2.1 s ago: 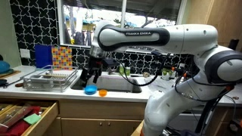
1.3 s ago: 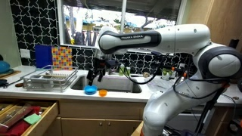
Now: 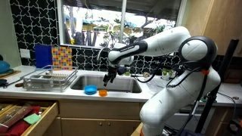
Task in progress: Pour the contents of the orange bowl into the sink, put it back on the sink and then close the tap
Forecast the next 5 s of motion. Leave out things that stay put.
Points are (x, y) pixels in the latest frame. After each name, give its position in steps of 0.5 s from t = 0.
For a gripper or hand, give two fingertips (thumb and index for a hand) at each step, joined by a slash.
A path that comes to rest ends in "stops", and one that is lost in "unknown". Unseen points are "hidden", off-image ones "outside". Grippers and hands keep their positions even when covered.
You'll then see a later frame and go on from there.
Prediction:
small orange bowl: (103, 93) (103, 93) (103, 93) (103, 92) (103, 92) (106, 87) (111, 78) (112, 75) (112, 73) stops
human hand: outside outside outside outside outside outside (227, 76)/(225, 79) outside (233, 81)/(231, 85) (235, 78)/(233, 81) (234, 77)/(232, 80)
gripper: (111, 83)/(105, 86) (111, 87)/(106, 90) (111, 88)/(105, 91) (109, 90)/(104, 92) (106, 92)/(106, 92) (106, 88)/(106, 89) (113, 77)/(113, 77) (114, 73)/(114, 73) (113, 70)/(113, 70) (112, 66)/(112, 67) (113, 67)/(113, 67)

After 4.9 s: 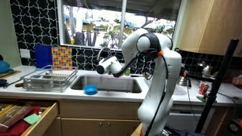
small orange bowl: (114, 73) (113, 75) (112, 80) (110, 86) (108, 89) (107, 91) stops
human hand: (234, 77)/(232, 80) (231, 74)/(229, 77) outside outside outside (235, 79)/(233, 83) (234, 83)/(232, 87) (228, 72)/(226, 76) outside outside outside
gripper: (112, 66)/(112, 66) (113, 72)/(113, 72) (114, 77)/(114, 77) (112, 84)/(112, 85) (111, 90)/(111, 90) (110, 90)/(109, 90) (110, 91)/(109, 91) (112, 86)/(108, 87) (113, 84)/(107, 86) (114, 72)/(108, 74) (117, 66)/(111, 68)

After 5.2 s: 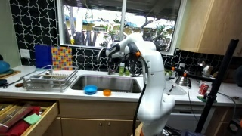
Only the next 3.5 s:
human hand: outside (235, 67)/(232, 71) (233, 71)/(230, 76) outside outside outside outside outside
gripper: (117, 66)/(111, 68) (119, 65)/(113, 66) (119, 66)/(113, 67) (118, 66)/(112, 67) (118, 66)/(112, 67) (121, 65)/(115, 66) (127, 64)/(121, 66) (124, 65)/(116, 65)

